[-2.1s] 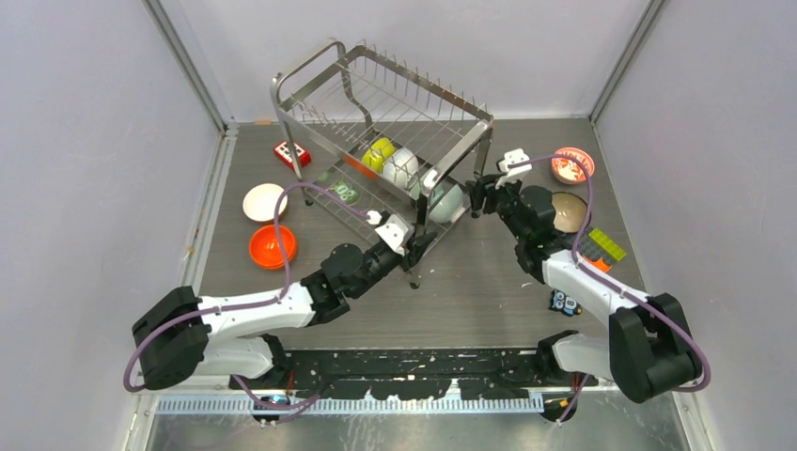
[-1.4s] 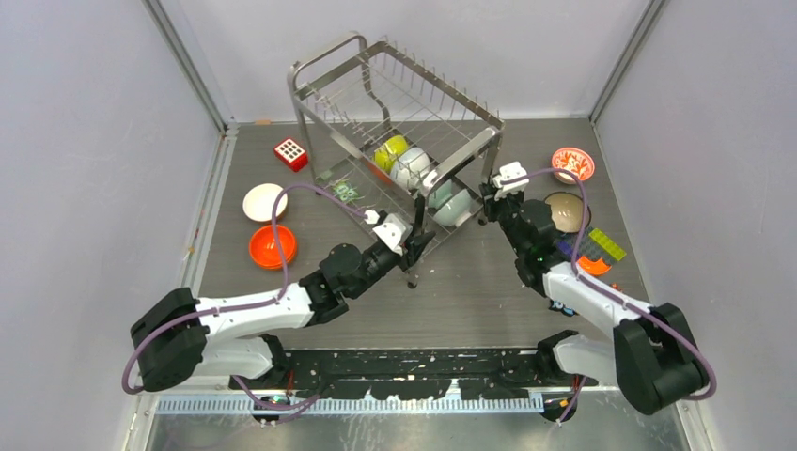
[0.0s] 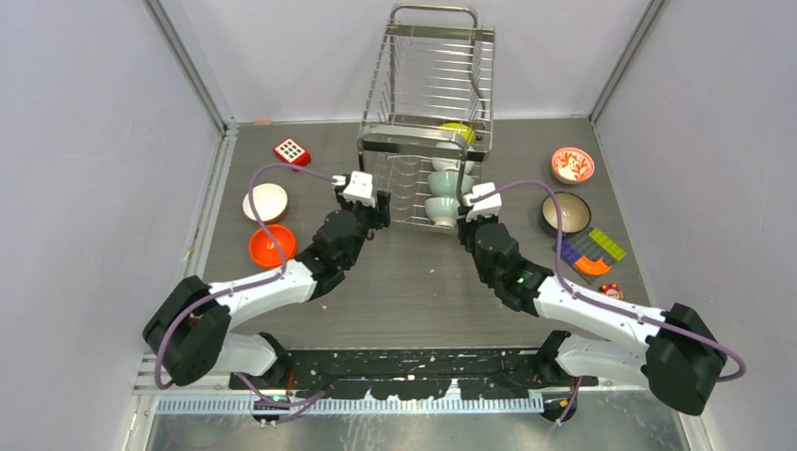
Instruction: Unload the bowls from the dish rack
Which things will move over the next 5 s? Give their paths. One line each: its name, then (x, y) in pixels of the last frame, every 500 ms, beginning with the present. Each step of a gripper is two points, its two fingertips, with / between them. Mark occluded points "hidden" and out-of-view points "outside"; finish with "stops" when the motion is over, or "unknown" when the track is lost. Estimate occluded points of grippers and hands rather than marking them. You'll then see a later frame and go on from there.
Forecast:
metal dish rack: (428, 122) (404, 120) (399, 122) (398, 123) (398, 123) (398, 124) (397, 127) (396, 130) (402, 133) (415, 134) (424, 138)
pale green bowl: (442, 211) (414, 207) (411, 207) (411, 207) (410, 207) (409, 209) (406, 215) (402, 220) (400, 222) (400, 221) (373, 209)
pale green bowl: (448, 184) (427, 182) (425, 182) (425, 182) (425, 182) (424, 184) (421, 190) (417, 196) (416, 201) (419, 205) (399, 203)
white ribbed bowl: (452, 159) (438, 157) (435, 157) (435, 157) (435, 157) (434, 158) (432, 165) (430, 172) (434, 179) (442, 185) (431, 195)
yellow-green bowl: (457, 135) (445, 136) (443, 136) (442, 136) (442, 136) (442, 137) (442, 145) (442, 151) (448, 159) (462, 168) (458, 189)
robot's left gripper: (366, 187)/(389, 192) (343, 208)/(375, 213) (350, 227)/(380, 235) (397, 213)/(427, 229) (410, 191)/(429, 199) (415, 184)/(420, 186) (404, 194)/(409, 195) (397, 203)/(401, 204) (395, 204)/(399, 205) (388, 201)/(392, 202) (347, 176)/(354, 177)
robot's right gripper: (460, 208)/(469, 206) (425, 210)/(432, 208) (409, 224)/(435, 213) (470, 203)/(501, 199) (487, 184)/(515, 188) (485, 160)/(511, 165) (478, 125)/(503, 127) (462, 114)/(485, 114) (471, 113)/(478, 112) (498, 132)/(507, 131) (506, 173)/(517, 174)

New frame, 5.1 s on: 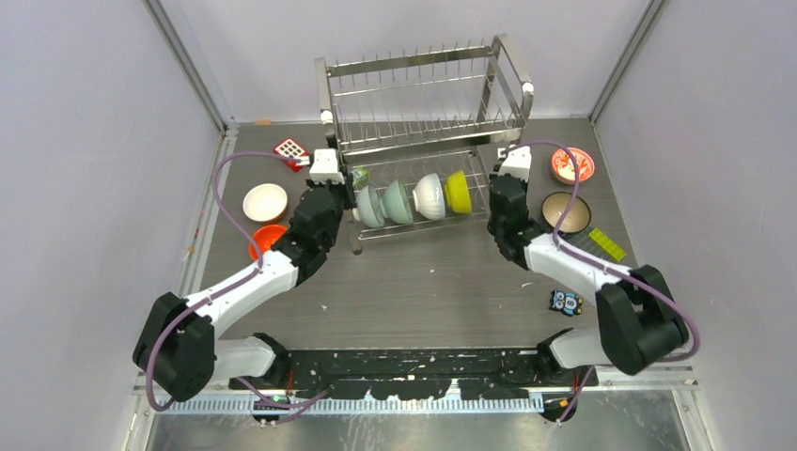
yellow-green bowl: (457, 192) (461, 203) (458, 201) (450, 204) stops
robot's left gripper: (344, 174)/(351, 174) (346, 166)/(354, 166) (342, 167)/(350, 167) (330, 174)/(352, 175) (313, 189)/(352, 192) (294, 219)/(334, 220) (308, 249)/(344, 249) (309, 252)/(342, 253) (309, 253)/(342, 254) (303, 253)/(335, 252) (302, 253)/(333, 251)
robot's right gripper: (505, 178)/(515, 179) (510, 197)/(520, 199) (506, 194)/(516, 195) (489, 197)/(508, 198) (474, 202)/(507, 200) (490, 210)/(526, 210) (469, 236)/(497, 237) (436, 258)/(470, 256) (449, 236)/(485, 239) (471, 230)/(499, 233) (491, 223)/(512, 229)

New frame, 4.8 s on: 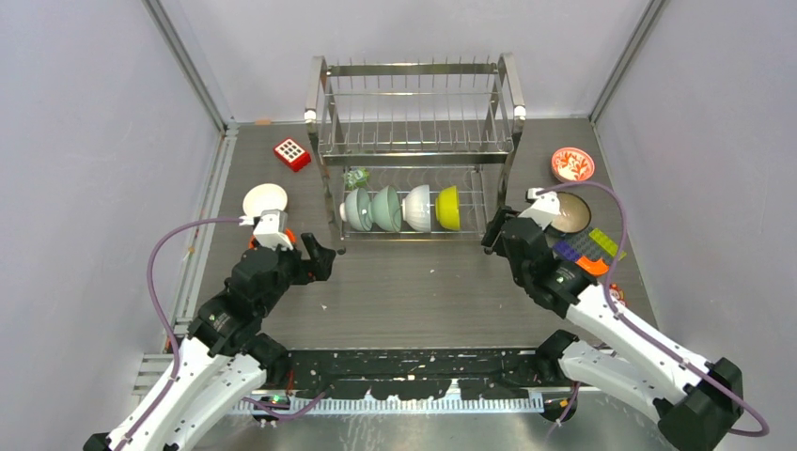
white ribbed bowl: (417, 208) (422, 205) (426, 199) stops
yellow-green bowl: (447, 208) (451, 203) (456, 195) stops
robot's right gripper: (490, 224)/(514, 231) (496, 217)/(511, 223) (505, 197)/(522, 205) (509, 191)/(538, 203) (431, 235)/(457, 232) (385, 226)/(407, 225) (369, 214)/(387, 213) (371, 206)/(384, 206) (368, 206)/(378, 206) (368, 207)/(374, 207) (370, 200)/(371, 200)

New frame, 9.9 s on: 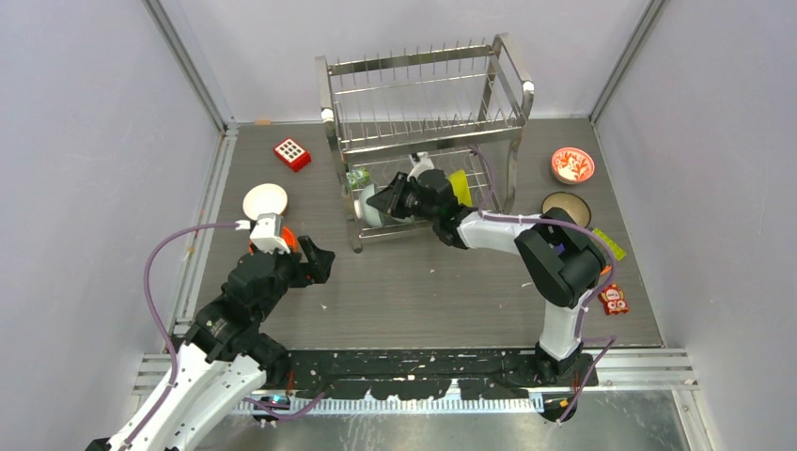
pale green bowl: (370, 207) (371, 208) (372, 208) (372, 206) (371, 201) (377, 199) (392, 216) (403, 242) (410, 260) (416, 268) (418, 265)
robot's right gripper: (368, 202)/(370, 202) (372, 200)/(374, 201) (375, 199)/(377, 200) (373, 195)/(374, 195) (373, 189)/(374, 189) (380, 188)/(381, 189) (394, 203)/(394, 204) (402, 230)/(403, 230) (414, 271)/(416, 270) (400, 271)/(401, 270) (405, 268)/(407, 265)

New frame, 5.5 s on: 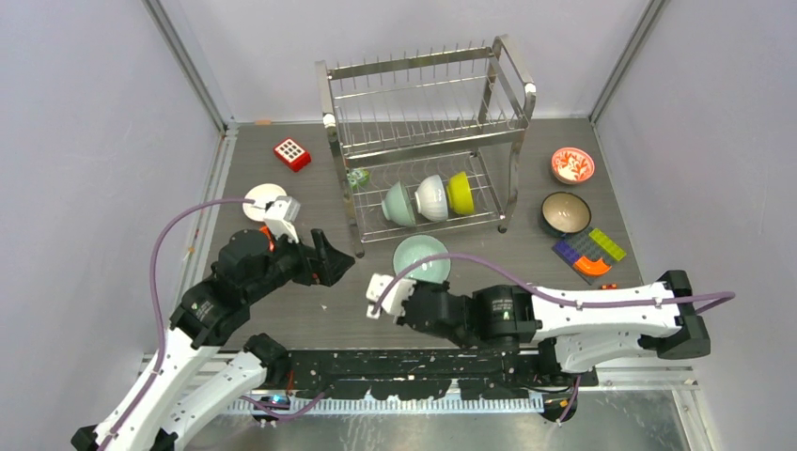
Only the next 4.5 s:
pale green bowl: (421, 262) (404, 299) (395, 315) (393, 317) (390, 318) (387, 319) (385, 319) (384, 316) (373, 295) (353, 280)
robot's left gripper: (325, 254)/(354, 258) (340, 258)/(364, 269) (358, 286)/(380, 311) (366, 293)/(381, 308) (370, 297)/(377, 304) (372, 297)/(376, 302) (370, 298)/(376, 304) (371, 302)/(372, 303) (360, 282)/(361, 283) (325, 272)/(326, 272)
robot's right gripper: (408, 286)/(409, 283) (398, 330)/(398, 327) (396, 343)/(395, 341) (396, 343)/(395, 340) (395, 344)/(394, 341) (391, 345)/(390, 342) (390, 345)/(389, 342) (390, 344)/(389, 342) (377, 361)/(371, 318) (389, 255)/(426, 236)

